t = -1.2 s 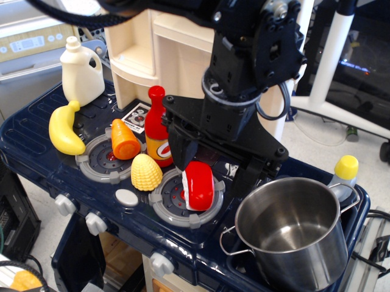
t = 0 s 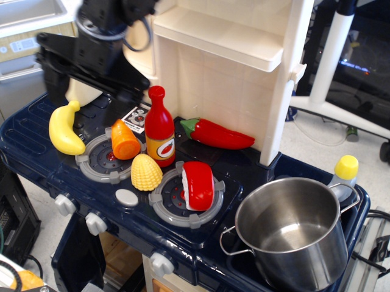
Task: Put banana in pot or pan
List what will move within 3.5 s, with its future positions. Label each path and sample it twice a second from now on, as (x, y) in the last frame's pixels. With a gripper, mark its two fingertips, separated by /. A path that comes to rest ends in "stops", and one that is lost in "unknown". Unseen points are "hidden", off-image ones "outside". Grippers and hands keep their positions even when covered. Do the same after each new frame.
yellow toy banana: (65, 130) (65, 130) (65, 130) (61, 132) (50, 119) (67, 109) (151, 141) (227, 171)
black robot gripper: (58, 106)/(110, 126) (49, 109)/(101, 119) (41, 119)/(90, 121) (40, 133)/(80, 136) (29, 130)/(67, 131) (40, 124)/(84, 116) (127, 160)/(167, 141) (207, 193)/(241, 167)

